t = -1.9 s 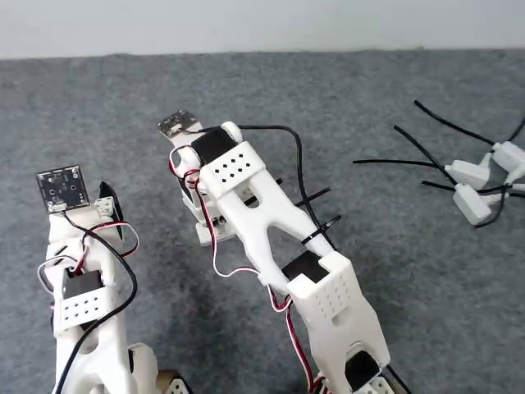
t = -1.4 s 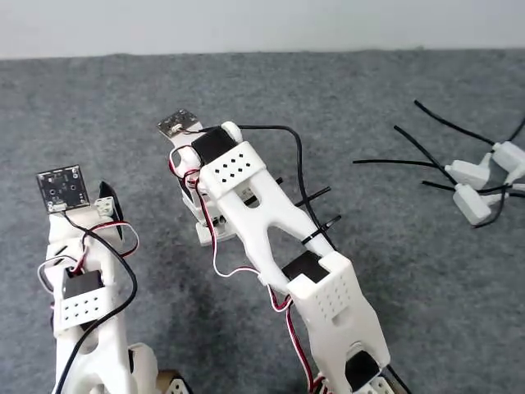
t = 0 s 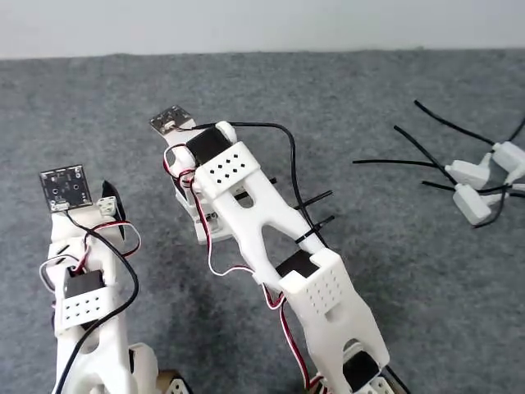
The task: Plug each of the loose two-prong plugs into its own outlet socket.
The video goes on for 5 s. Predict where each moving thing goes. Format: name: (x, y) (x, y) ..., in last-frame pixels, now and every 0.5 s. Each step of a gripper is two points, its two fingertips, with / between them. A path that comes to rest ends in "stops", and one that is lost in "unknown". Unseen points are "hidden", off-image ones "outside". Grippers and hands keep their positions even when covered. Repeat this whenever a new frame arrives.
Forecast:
white outlet socket with black cord: (214, 231) (214, 231) (214, 231) (214, 231) (214, 231) (213, 231) (213, 232) (214, 234) (214, 237) (217, 236) (221, 254)
white plug with black cord: (208, 218) (208, 219) (208, 221) (208, 223) (208, 221) (208, 220) (207, 221) (206, 222) (206, 223) (210, 222) (230, 272)
right gripper: (202, 220)/(212, 210) (201, 222)/(212, 212) (202, 223)/(212, 213) (203, 224)/(213, 215) (202, 223)/(212, 213) (201, 222)/(212, 213) (200, 224)/(212, 212) (198, 226)/(213, 210) (196, 228)/(215, 209) (195, 199)/(212, 176) (220, 252)/(229, 228)

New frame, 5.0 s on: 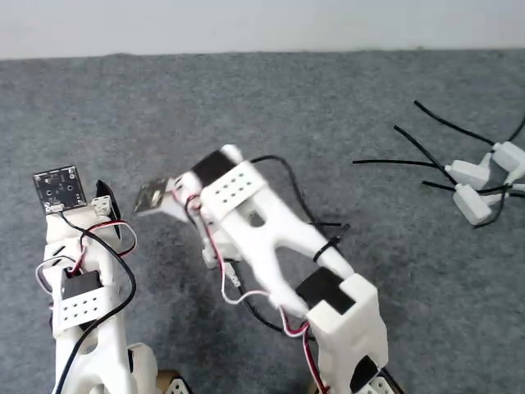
white outlet socket with black cord: (221, 254) (218, 263) (214, 272) (217, 263) (223, 246) stops
left gripper: (69, 188)/(99, 180) (69, 188)/(99, 180) (69, 188)/(99, 180) (79, 187)/(104, 180) (96, 194)/(113, 190) (117, 229)/(127, 230) (133, 247)/(142, 249) (149, 265)/(156, 268) (156, 273)/(162, 275) stops
right gripper: (220, 252)/(229, 228) (220, 263)/(228, 240) (220, 274)/(227, 252) (219, 262)/(227, 241) (228, 229)/(237, 212) (277, 193)/(286, 184) (315, 225)/(324, 219) (354, 257)/(361, 253) (363, 271)/(370, 268) (356, 273)/(363, 269) (356, 273)/(363, 269)

